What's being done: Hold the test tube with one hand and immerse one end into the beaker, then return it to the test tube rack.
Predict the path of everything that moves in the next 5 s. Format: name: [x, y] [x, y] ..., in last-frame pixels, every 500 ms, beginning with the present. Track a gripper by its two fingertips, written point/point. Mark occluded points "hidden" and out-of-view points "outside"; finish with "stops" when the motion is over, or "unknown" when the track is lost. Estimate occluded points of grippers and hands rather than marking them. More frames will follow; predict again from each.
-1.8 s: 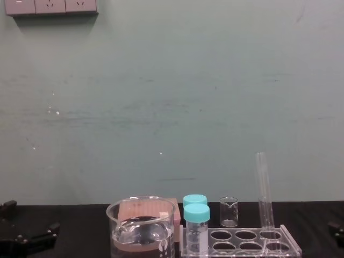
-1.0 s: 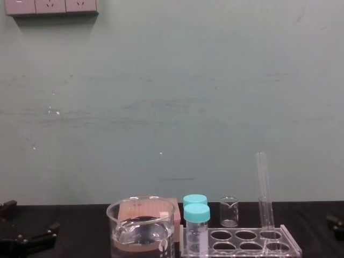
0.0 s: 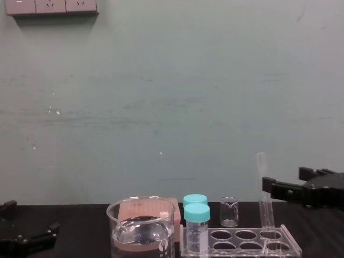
glass test tube: [266, 212] [266, 212] [266, 212] [266, 212] [265, 211] [265, 210] [264, 208] [265, 205] [266, 199] [267, 178] [276, 133]
right gripper: [266, 184]/[302, 173] [245, 182]/[279, 171] [239, 189]/[272, 180] [239, 190]/[271, 181] [241, 188]/[268, 180] [243, 185]/[263, 179] [246, 181]/[258, 178] [247, 178]/[259, 175] [248, 173]/[260, 169] [251, 152]/[263, 148] [260, 108]/[273, 105]

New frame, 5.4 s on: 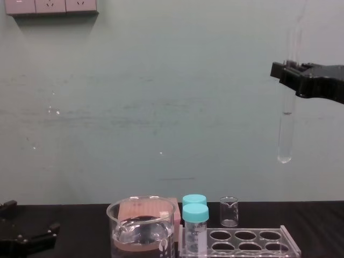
glass test tube: [289, 96] [293, 94] [292, 96] [292, 99] [291, 102] [241, 97] [171, 103] [153, 127] [149, 156] [146, 178] [145, 176]
right gripper: [275, 69]/[288, 67] [278, 68]/[291, 65] [278, 70]/[291, 68] [277, 73]/[290, 70] [276, 76]/[290, 73] [226, 73]/[239, 70] [154, 76]/[166, 73] [135, 101]/[147, 97] [131, 131]/[143, 126] [127, 154]/[140, 149] [127, 152]/[140, 147]

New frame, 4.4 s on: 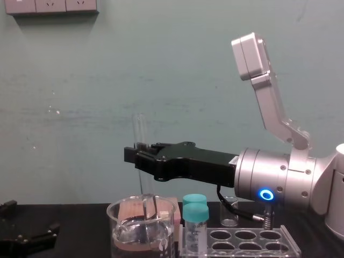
right gripper: [127, 154]/[140, 149] [127, 152]/[140, 147] [127, 150]/[139, 145] stops

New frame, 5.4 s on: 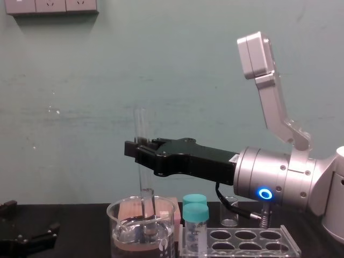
glass test tube: [146, 174] [145, 168] [149, 120] [194, 117] [249, 124] [275, 147] [276, 167] [278, 177] [278, 180] [277, 185] [274, 194]
right gripper: [127, 148]/[140, 144] [127, 141]/[139, 137] [132, 92]/[144, 88] [178, 88]/[190, 84] [234, 96]/[247, 92] [260, 120]/[272, 116] [261, 139]/[274, 135] [263, 150]/[275, 147] [263, 152]/[275, 149] [263, 157]/[275, 154] [260, 167]/[271, 163]

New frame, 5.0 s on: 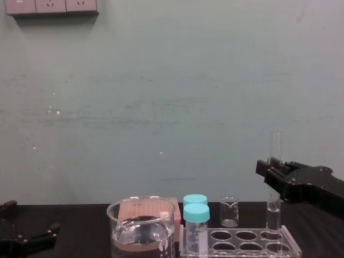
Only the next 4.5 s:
glass test tube: [274, 194] [273, 201] [271, 204] [271, 207] [272, 212] [272, 212] [264, 213] stops
right gripper: [260, 167]/[271, 163] [257, 175]/[270, 171] [256, 178]/[268, 174] [256, 182]/[268, 178] [257, 188]/[269, 184] [257, 188]/[269, 184] [250, 190]/[271, 183] [252, 173]/[287, 162] [322, 170]/[343, 161] [324, 200]/[343, 190]

